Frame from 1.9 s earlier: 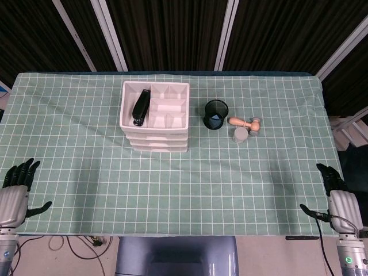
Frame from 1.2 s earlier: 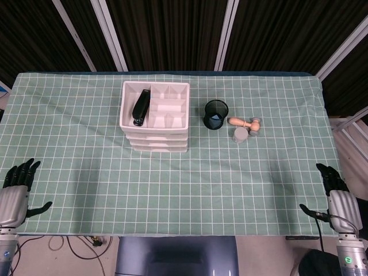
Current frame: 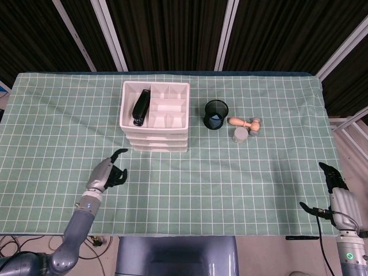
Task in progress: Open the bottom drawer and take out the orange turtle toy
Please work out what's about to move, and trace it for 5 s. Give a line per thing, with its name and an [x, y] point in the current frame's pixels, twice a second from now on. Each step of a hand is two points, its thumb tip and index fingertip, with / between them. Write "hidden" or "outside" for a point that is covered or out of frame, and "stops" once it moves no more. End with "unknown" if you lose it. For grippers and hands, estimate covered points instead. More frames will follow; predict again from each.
white plastic drawer organizer: [155, 116] [155, 116] [155, 116] [155, 116] [155, 116] [155, 115] [157, 116] [158, 119] [158, 122] stops
clear plastic drawer: [160, 137] [160, 137] [160, 137] [160, 137] [160, 137] [160, 137] [161, 138] [162, 142] [161, 147] stops
left robot hand: [126, 170]/[127, 150] [158, 168]/[159, 152] [163, 166]/[162, 151] [164, 163]/[162, 150] [165, 161]/[164, 150] [167, 160]/[166, 150] [168, 160]/[169, 150] [167, 165]/[169, 155] [166, 170]/[167, 161] [167, 175]/[166, 162] [158, 178]/[154, 160]

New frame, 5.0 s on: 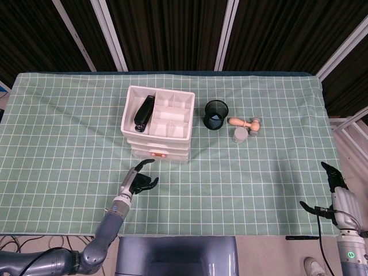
white plastic drawer organizer: [158, 122] [158, 122] [158, 122] [158, 122] [158, 122] [156, 125] [154, 126] stops
clear plastic drawer: [160, 148] [160, 148] [160, 148] [160, 148] [160, 148] [157, 153] [149, 164] [147, 171] stops
orange turtle toy: [158, 151] [158, 151] [158, 151] [158, 151] [158, 151] [154, 156] [146, 167] [143, 174] [142, 177] stops
black stapler: [144, 113] [144, 113] [144, 113] [144, 113] [144, 113] [142, 115] [140, 117] stops
left robot hand: [158, 178]/[154, 160] [138, 175]/[135, 152] [139, 168]/[141, 147] [139, 172]/[144, 152] [141, 172]/[145, 154] [134, 172]/[137, 159] [125, 181]/[128, 169] [121, 189]/[125, 177] [122, 194]/[126, 171] [134, 182]/[138, 163] [138, 179]/[142, 164]

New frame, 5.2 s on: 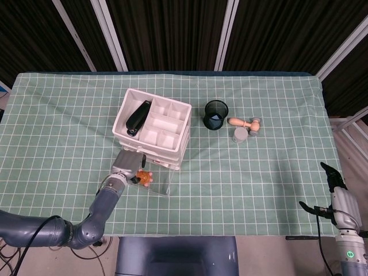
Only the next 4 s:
orange turtle toy: [141, 177] [141, 177] [141, 177] [144, 174] [138, 168] [119, 185] [111, 196] stops
left robot hand: [139, 179]/[143, 166] [135, 180]/[139, 168] [135, 181]/[139, 170] [136, 178]/[140, 168] [129, 172]/[133, 160] [111, 188]/[114, 179] [102, 200]/[105, 187] [89, 200]/[91, 174] [73, 195]/[72, 161]

